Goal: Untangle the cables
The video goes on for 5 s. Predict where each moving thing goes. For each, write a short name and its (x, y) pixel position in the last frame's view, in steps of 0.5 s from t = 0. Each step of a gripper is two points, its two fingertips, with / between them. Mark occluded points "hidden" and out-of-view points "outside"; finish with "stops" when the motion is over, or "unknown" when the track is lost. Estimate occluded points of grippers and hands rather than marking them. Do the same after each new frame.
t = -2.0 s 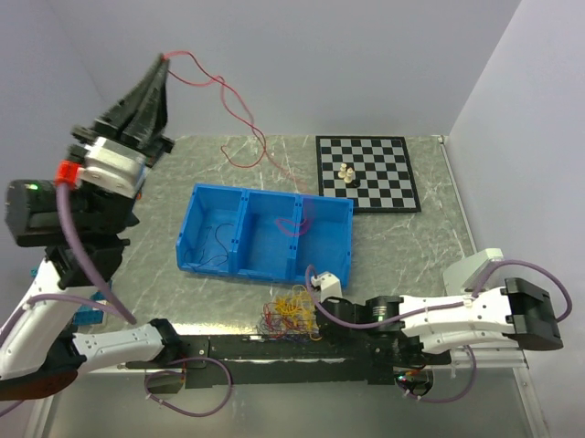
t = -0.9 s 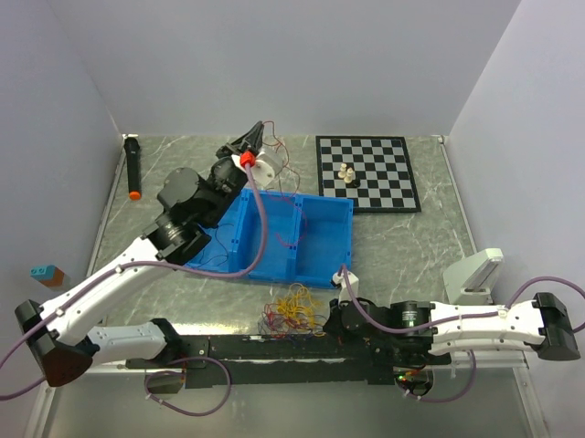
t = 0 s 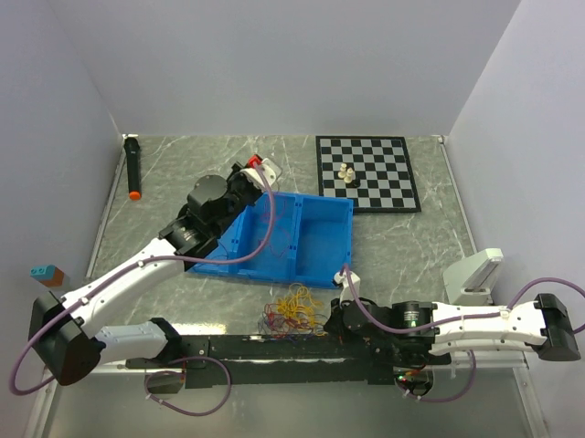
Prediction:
yellow cable: (296, 306) (296, 306) (296, 306) (296, 306) (296, 306) (295, 301) (275, 276) (257, 228) (204, 158) (101, 82) (279, 172)
yellow cable: (301, 312) (301, 312) (301, 312) (301, 312) (301, 312) (300, 308) (297, 316) (296, 321) (298, 325) (297, 326) (302, 323)
yellow cable: (292, 311) (292, 311) (292, 311) (292, 311) (292, 311) (292, 308) (287, 318) (288, 320) stops
black cable: (286, 320) (286, 320) (286, 320) (286, 320) (286, 320) (285, 315) (280, 314) (281, 310) (277, 306) (271, 308) (273, 310)
robot's left gripper: (264, 165)/(264, 165) (263, 191)/(282, 215) (298, 255)/(298, 289) (300, 292)/(295, 314) (290, 307)/(290, 307) (290, 280)/(290, 280) (272, 243)/(272, 243) (233, 177)/(233, 177) (156, 66)/(156, 66) outside (271, 115)/(271, 115)
robot's right gripper: (326, 327)/(326, 327) (326, 326)/(326, 326) (326, 324)/(326, 324) (322, 320)/(322, 320) (319, 317)/(319, 317) (319, 324)/(319, 324) (319, 329)/(319, 329) (321, 336)/(321, 336) (322, 339)/(322, 339) (318, 339)/(318, 339) (322, 336)/(322, 336)

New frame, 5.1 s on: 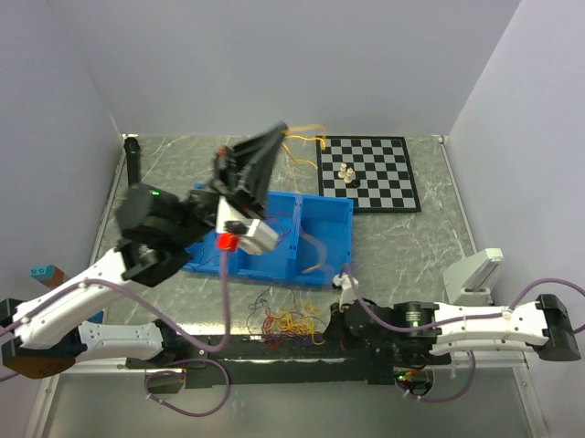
yellow cable: (307, 187) (329, 211) (339, 180) (329, 209) (324, 233) (324, 242) stops
yellow cable: (303, 322) (307, 319) (307, 318) (307, 318) (307, 318) (307, 318) (307, 318) (307, 318) (306, 319) (305, 305) (313, 279)
yellow cable: (290, 323) (294, 320) (294, 320) (294, 320) (294, 320) (294, 320) (294, 320) (294, 320) (294, 320) (296, 308) (296, 309)
black cable: (273, 310) (281, 310) (282, 310) (282, 310) (282, 310) (282, 310) (282, 310) (282, 310) (282, 310) (286, 309) (288, 308)
tangled red cable bundle: (276, 328) (282, 328) (282, 328) (282, 328) (282, 328) (282, 328) (282, 328) (282, 328) (284, 328) (290, 311) (292, 309)
robot's left gripper: (288, 127)/(288, 127) (336, 159)/(336, 159) (339, 142)/(339, 142) (335, 167)/(335, 167) (332, 196)/(334, 202) (320, 205)/(326, 236) (304, 296)/(298, 313) (304, 316)/(299, 332) (307, 318)/(307, 318) (322, 292)/(322, 292) (321, 252)/(321, 252)
robot's right gripper: (324, 335)/(324, 335) (335, 328)/(335, 328) (336, 329)/(336, 329) (336, 329)/(336, 329) (335, 329)/(335, 329) (336, 329)/(336, 329) (332, 327)/(332, 327) (331, 325)/(331, 325) (331, 324)/(331, 324) (331, 326)/(331, 326) (333, 330)/(333, 330)

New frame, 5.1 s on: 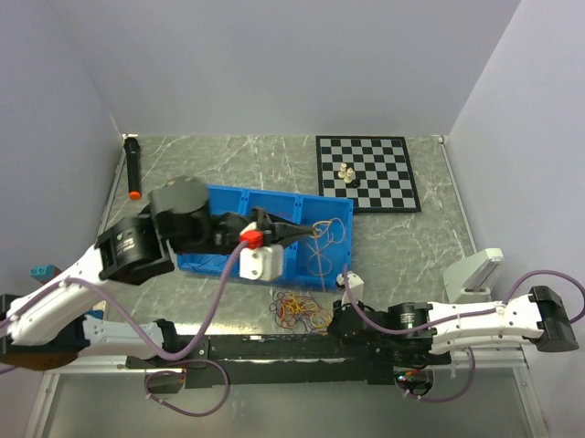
yellow cable: (315, 272) (310, 188) (264, 168) (246, 150) (289, 154) (328, 164) (331, 161) (329, 196) (328, 218) (329, 223) (327, 229)
black cable: (288, 308) (286, 309) (285, 309) (282, 309) (275, 308) stops
robot's left gripper: (315, 230)/(315, 230) (295, 103)/(295, 103) (259, 60)/(259, 60) outside (269, 1)/(269, 1) (333, 38)/(333, 38) (350, 82)/(350, 82) (346, 127)/(346, 127) (343, 169)/(343, 169) (361, 183)/(361, 183) (339, 208)/(339, 208)

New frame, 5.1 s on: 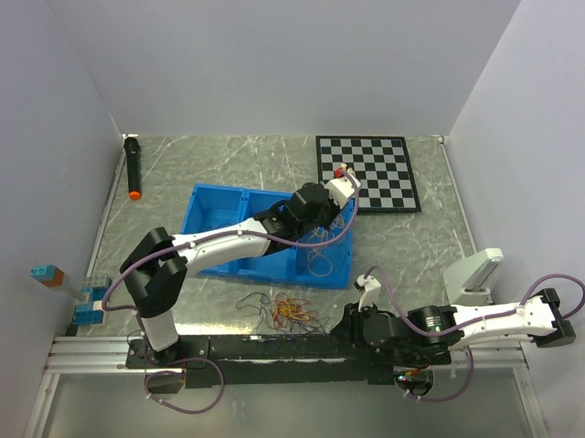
yellow cable: (292, 311) (292, 311) (292, 311) (292, 311) (292, 311) (296, 309) (310, 294) (313, 289) (312, 288) (320, 258) (332, 211)
tangled red cable bundle: (290, 311) (290, 311) (290, 311) (290, 311) (290, 311) (294, 311) (308, 301) (311, 301) (304, 301) (308, 298) (320, 303)
robot's left gripper: (338, 205)/(338, 205) (324, 199)/(339, 218) (299, 257)/(301, 275) (290, 302)/(285, 313) (295, 311)/(294, 312) (298, 306)/(298, 306) (318, 282)/(318, 282) (319, 279)/(319, 279) (322, 282)/(322, 282) (344, 256)/(344, 256) (344, 175)/(344, 175)
robot's right gripper: (332, 332)/(340, 329) (332, 332)/(340, 329) (332, 333)/(340, 329) (332, 333)/(340, 329) (332, 332)/(340, 329) (332, 333)/(341, 329) (324, 322)/(334, 315) (312, 298)/(324, 288) (301, 295)/(314, 284) (295, 297)/(301, 291) (312, 316)/(316, 313)

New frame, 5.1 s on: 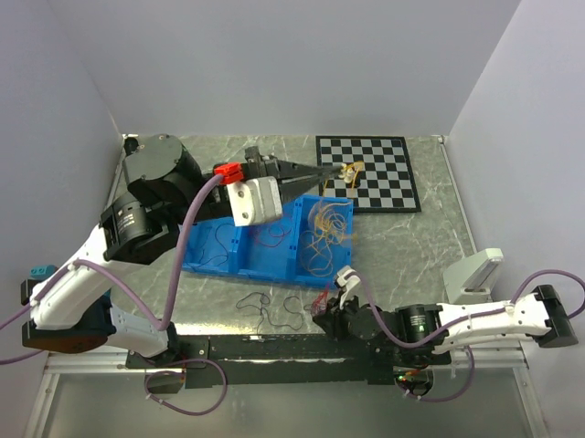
yellow cable: (333, 206) (325, 196) (324, 215) (324, 233) (324, 239) stops
black cable: (271, 310) (271, 310) (271, 310) (271, 310) (271, 310) (271, 310) (271, 310) (271, 310) (273, 308) (268, 282) (240, 209)
tangled red cable bundle: (321, 303) (323, 312) (318, 322) (314, 330) stops
robot's left gripper: (344, 171)/(344, 171) (327, 140)/(327, 140) (335, 191)/(335, 191) (341, 201)/(341, 201) (330, 199)/(337, 223) (295, 238)/(292, 268) (264, 289)/(253, 316) (260, 298)/(252, 317) (261, 300)/(261, 300) (274, 261)/(274, 261) (226, 169)/(226, 169)
robot's right gripper: (313, 318)/(317, 315) (321, 329)/(324, 327) (329, 326)/(333, 324) (330, 328)/(335, 324) (329, 329)/(336, 324) stops

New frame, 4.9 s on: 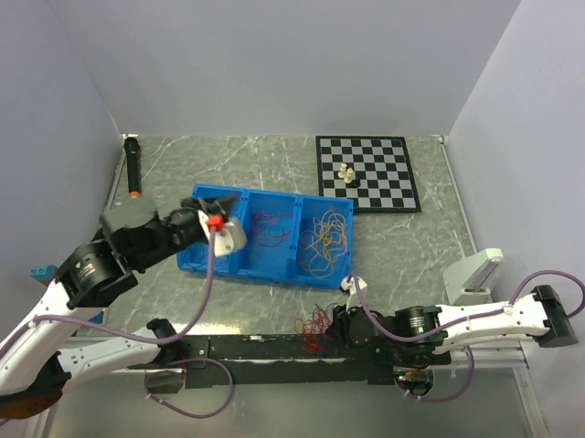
black cable: (247, 233) (230, 181) (218, 154) (209, 139) (212, 169) (216, 199) (218, 225) (216, 235) (215, 239) stops
robot's left gripper: (240, 195)/(240, 195) (213, 164)/(213, 164) (200, 148)/(200, 148) (181, 86)/(181, 86) (200, 126)/(200, 126) (204, 153)/(204, 153) (205, 200)/(205, 200) (203, 213)/(203, 213) (201, 211)/(201, 211) (198, 228)/(199, 229) (210, 197)/(236, 213)

